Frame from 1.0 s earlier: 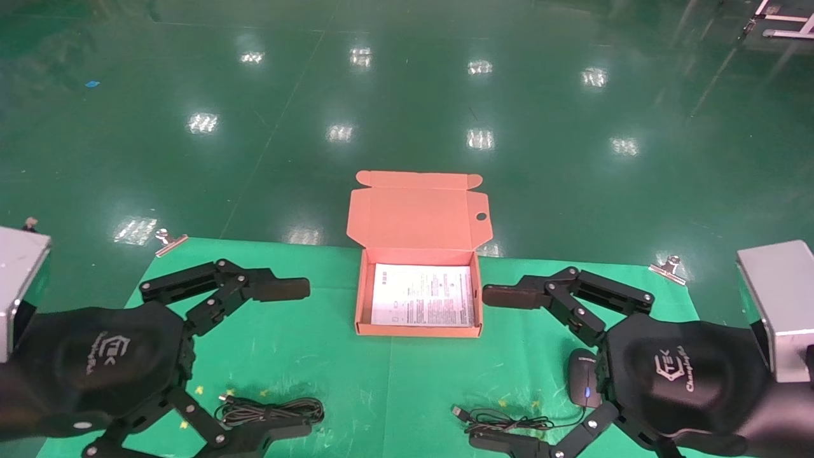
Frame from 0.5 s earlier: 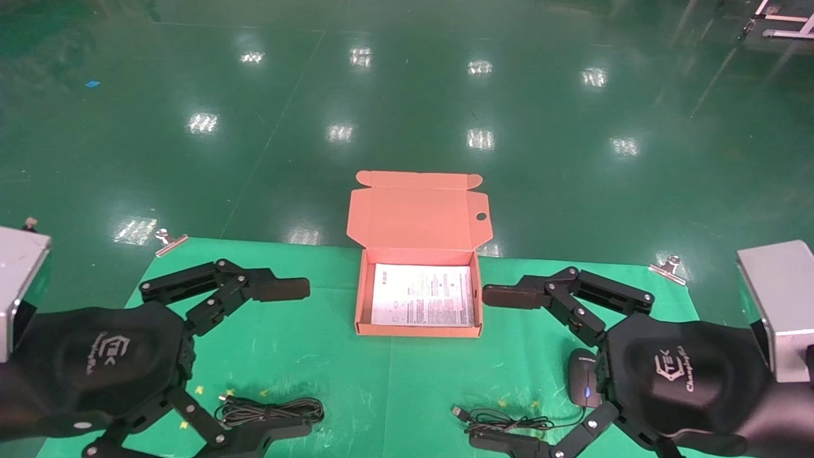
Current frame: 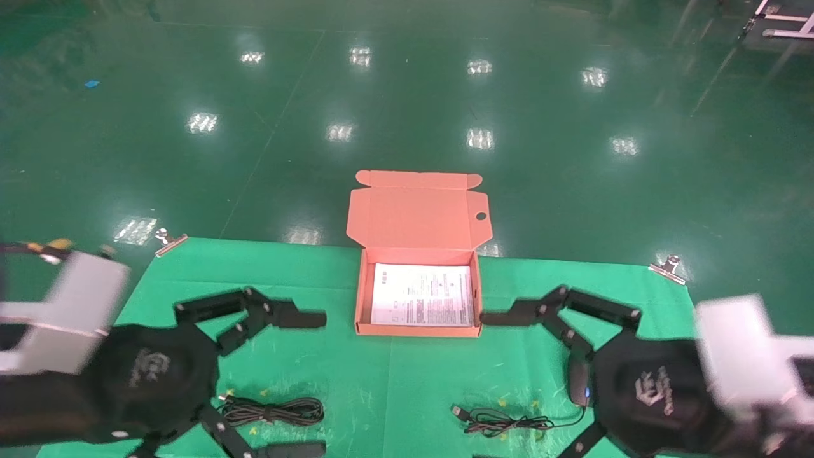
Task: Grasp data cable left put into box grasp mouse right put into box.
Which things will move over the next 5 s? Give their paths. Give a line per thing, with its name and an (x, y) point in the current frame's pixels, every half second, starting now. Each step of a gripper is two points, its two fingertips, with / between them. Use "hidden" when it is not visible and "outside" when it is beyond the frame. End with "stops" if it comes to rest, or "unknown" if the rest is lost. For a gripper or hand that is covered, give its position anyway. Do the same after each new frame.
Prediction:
coiled black data cable: (271, 411) (271, 411) (271, 411) (271, 411) (271, 411) (271, 411) (271, 411) (271, 410) (273, 408) (248, 327) (280, 211)
black wired mouse: (584, 378) (584, 378) (584, 378) (584, 378) (584, 378) (584, 378) (584, 378) (584, 378) (585, 375) (566, 316) (468, 208)
robot's left gripper: (313, 433)/(316, 332) outside/(319, 392) outside/(277, 407) (249, 447)/(266, 390) (261, 449)/(270, 396) (261, 442)/(263, 392) (263, 438)/(264, 394) (265, 431)/(266, 403) (264, 422)/(265, 412) (244, 346)/(245, 339) (281, 220)/(281, 213)
robot's right gripper: (491, 442)/(493, 338) (511, 448)/(495, 367) (550, 440)/(519, 383) (559, 446)/(530, 394) (545, 446)/(522, 394) (543, 440)/(523, 390) (541, 436)/(524, 391) (535, 428)/(524, 400) (531, 413)/(528, 403) (539, 293)/(539, 289) (462, 145)/(463, 141)

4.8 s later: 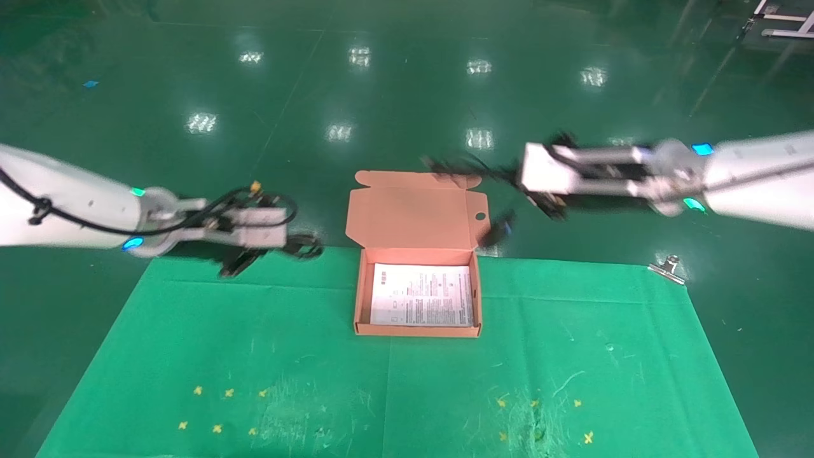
coiled black data cable: (265, 244) (303, 160) (280, 168) (223, 194) (178, 215) (180, 215) (213, 220) (293, 232) (373, 244) (392, 256) (408, 268)
black wired mouse: (496, 230) (425, 174) (449, 170) (426, 221) (406, 265) (401, 288) (401, 304) (408, 309) (415, 314) stops
robot's left gripper: (262, 263)/(262, 256) (298, 180)/(298, 173) (274, 181)/(274, 173) (211, 208)/(210, 201) (169, 226)/(168, 218) (168, 227)/(167, 219) (175, 228)/(174, 221) (273, 239)/(273, 233) (367, 249)/(367, 243) (396, 266)/(396, 259) (396, 268)/(396, 259)
robot's right gripper: (502, 193)/(502, 189) (425, 106)/(425, 101) (404, 112)/(405, 107) (388, 165)/(388, 161) (375, 218)/(375, 214) (373, 248)/(374, 244) (409, 264)/(410, 260) (446, 265)/(449, 256) (529, 247)/(538, 222) (562, 267)/(578, 225) (563, 271)/(581, 224)

